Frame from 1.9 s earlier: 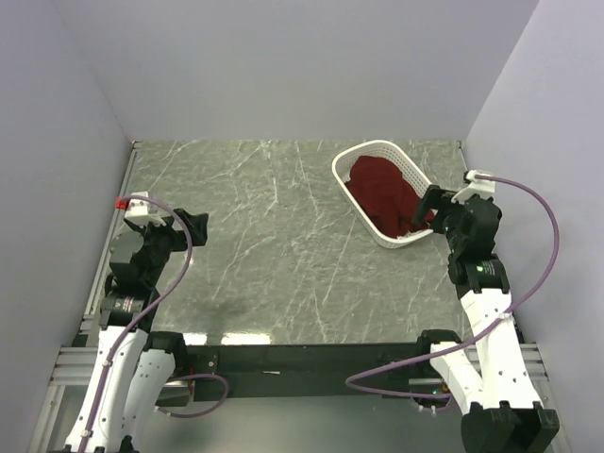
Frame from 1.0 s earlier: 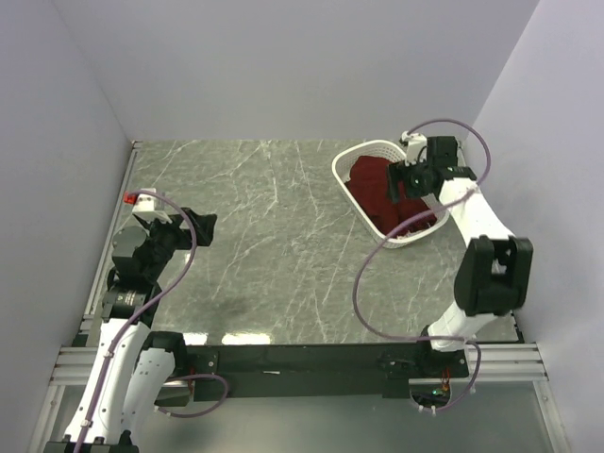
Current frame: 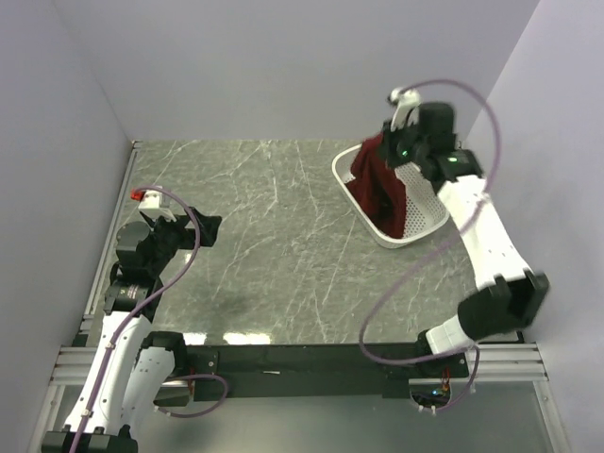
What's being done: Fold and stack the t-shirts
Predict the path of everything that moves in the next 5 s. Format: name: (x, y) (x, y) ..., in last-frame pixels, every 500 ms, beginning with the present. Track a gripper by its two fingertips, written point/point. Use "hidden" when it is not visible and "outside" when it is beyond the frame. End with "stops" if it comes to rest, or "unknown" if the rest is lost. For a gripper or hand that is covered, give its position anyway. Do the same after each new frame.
dark red t-shirt: (378, 185) (344, 159) (352, 215) (312, 194) (292, 248) (290, 257) (288, 260) stops
white perforated basket: (390, 194) (390, 194) (390, 194) (390, 194) (390, 194) (396, 192) (402, 190) (425, 182) (439, 169) (445, 174) (448, 176)
robot's left gripper: (190, 217)/(219, 217) (189, 214)/(218, 216) (189, 214)/(218, 215) (189, 214)/(218, 215) (188, 214)/(218, 215) (191, 214)/(220, 216) (191, 214)/(220, 217) (191, 213)/(220, 217) (192, 214)/(221, 217) (199, 214)/(227, 218) (264, 252)/(283, 269)
robot's right gripper: (378, 153)/(378, 153) (373, 130)/(373, 130) (368, 122)/(368, 122) (326, 133)/(326, 133) (289, 194)/(305, 172) (340, 200)/(360, 184) (360, 215)/(371, 207) (388, 186)/(389, 186) (406, 175)/(407, 175) (396, 186)/(414, 181) (340, 251)/(343, 232)

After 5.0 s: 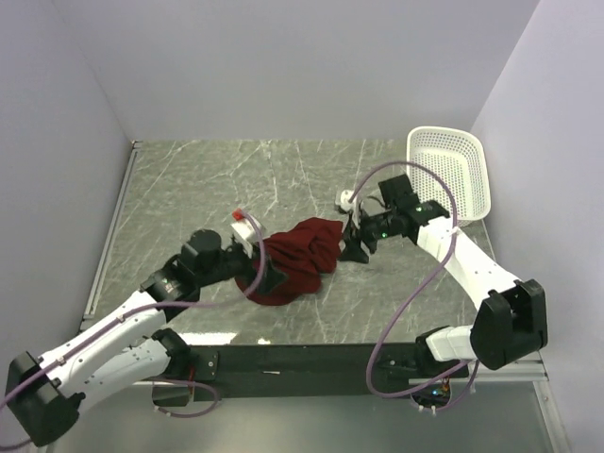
dark red t-shirt: (288, 261) (288, 261) (288, 261) (288, 261) (288, 261) (287, 260) (284, 262) (293, 222) (293, 197) (303, 199) (302, 202)
robot's left gripper: (268, 254)/(286, 274) (291, 266)/(293, 285) (308, 260)/(309, 273) (310, 267)/(310, 271) (305, 246)/(305, 246) (267, 240)/(267, 240) (249, 244)/(249, 244) (223, 221)/(223, 221) (130, 156)/(130, 156) (118, 188)/(118, 188) (130, 202)/(130, 202)
robot's right gripper: (339, 257)/(341, 239) (353, 257)/(356, 239) (355, 259)/(358, 240) (357, 259)/(359, 242) (350, 266)/(352, 249) (325, 267)/(328, 249) (317, 267)/(320, 257) (338, 176)/(338, 176) (382, 120)/(382, 120) (434, 112)/(434, 112) (405, 141)/(405, 141)

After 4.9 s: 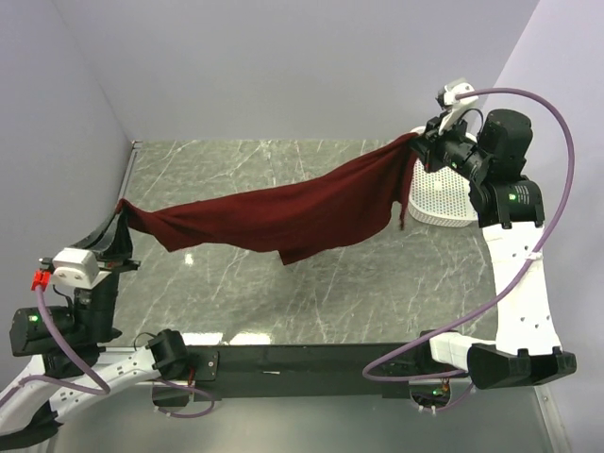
dark red t-shirt: (297, 207) (322, 186) (325, 181) (316, 265) (314, 283) stops
robot's left gripper: (123, 202)/(123, 202) (187, 181)/(187, 181) (221, 125)/(221, 125) (187, 189)/(219, 193) (224, 215)/(249, 219) (291, 275)/(316, 270) (292, 283)/(301, 280) (293, 248)/(293, 248) (295, 241)/(295, 241) (291, 250)/(291, 250) (286, 277)/(286, 277)
robot's right gripper: (410, 139)/(410, 139) (399, 106)/(399, 106) (407, 99)/(407, 99) (328, 318)/(322, 291) (339, 260)/(347, 237) (351, 253)/(362, 238) (353, 251)/(365, 236) (352, 253)/(363, 238) (329, 277)/(336, 263) (324, 270)/(332, 257) (318, 284)/(318, 284)

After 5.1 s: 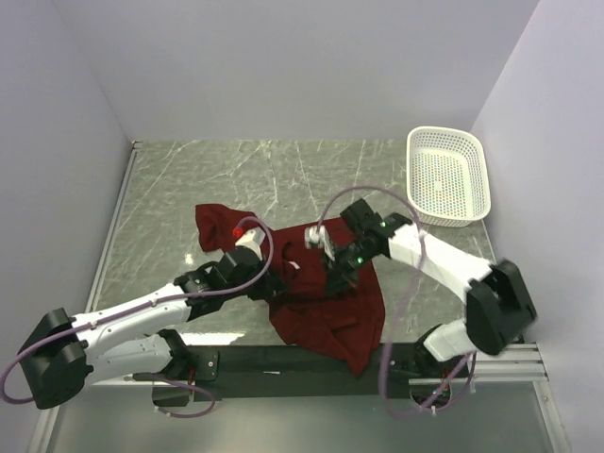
dark red t-shirt: (311, 281) (310, 283) (310, 284) (310, 284) (310, 284) (309, 284) (311, 284) (315, 285) (314, 285) (314, 287) (325, 281)
robot's left gripper: (285, 287)/(285, 287) (274, 300)/(294, 297) (282, 255)/(298, 258) (298, 249)/(307, 261) (301, 259)/(304, 265) (299, 262)/(299, 262) (291, 256)/(291, 256) (282, 239)/(282, 239) (278, 237)/(278, 237) stops
robot's right gripper: (324, 294)/(324, 294) (340, 339)/(336, 328) (339, 322)/(338, 313) (343, 307)/(343, 298) (344, 305)/(344, 296) (338, 315)/(337, 305) (329, 328)/(328, 314) (329, 312)/(329, 298) (327, 318)/(327, 304) (327, 311)/(327, 311) (349, 220)/(349, 220)

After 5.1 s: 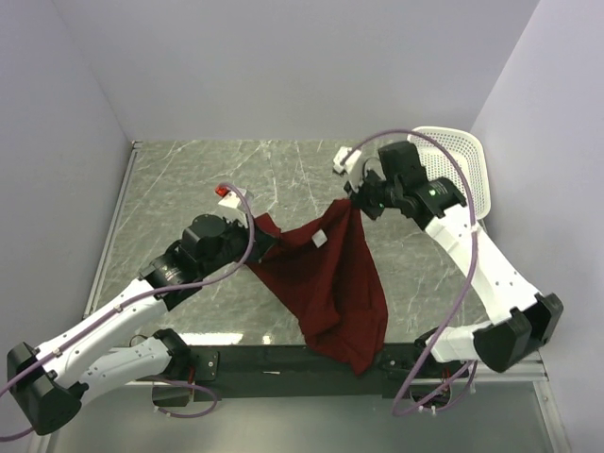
dark red t-shirt: (329, 278) (315, 212) (271, 245) (268, 250) (266, 249) (266, 249) (266, 249) (266, 249) (265, 248) (270, 223) (272, 207)
robot's left gripper: (276, 238)/(276, 238) (242, 220)/(242, 220) (191, 277)/(198, 262) (226, 251)/(249, 238) (209, 220)/(226, 208) (209, 195)/(223, 188) (215, 200)/(220, 198) (217, 198)/(217, 198) (217, 195)/(217, 195) (211, 178)/(211, 178) (195, 148)/(210, 136)
robot's right gripper: (353, 204)/(353, 204) (302, 101)/(302, 101) (224, 172)/(239, 149) (334, 230)/(344, 210) (358, 220)/(372, 213) (364, 212)/(378, 208) (366, 216)/(370, 215) (366, 216)/(367, 215) (368, 215)/(372, 214) (368, 190)/(368, 190) (354, 164)/(370, 159)

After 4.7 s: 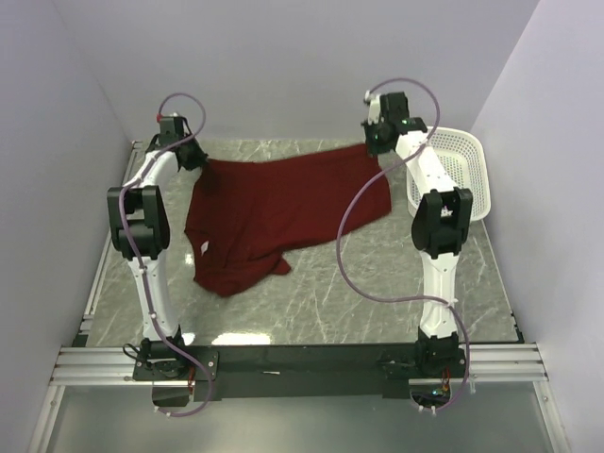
dark red t-shirt: (273, 210) (271, 205) (269, 200) (268, 199) (260, 215) (253, 232) (252, 236) (249, 235) stops
robot's left gripper: (207, 162)/(207, 162) (191, 164)/(208, 151) (199, 242)/(219, 229) (200, 258)/(217, 241) (207, 267)/(221, 248) (202, 258)/(219, 241) (213, 258)/(229, 244) stops
robot's right gripper: (368, 155)/(368, 155) (348, 208)/(360, 199) (287, 257)/(294, 245) (285, 263)/(285, 263) (246, 243)/(246, 243) (275, 274)/(277, 266) (344, 237)/(354, 233) (344, 241)/(344, 241) (278, 181)/(287, 181) (315, 220)/(326, 216) (309, 218)/(318, 215)

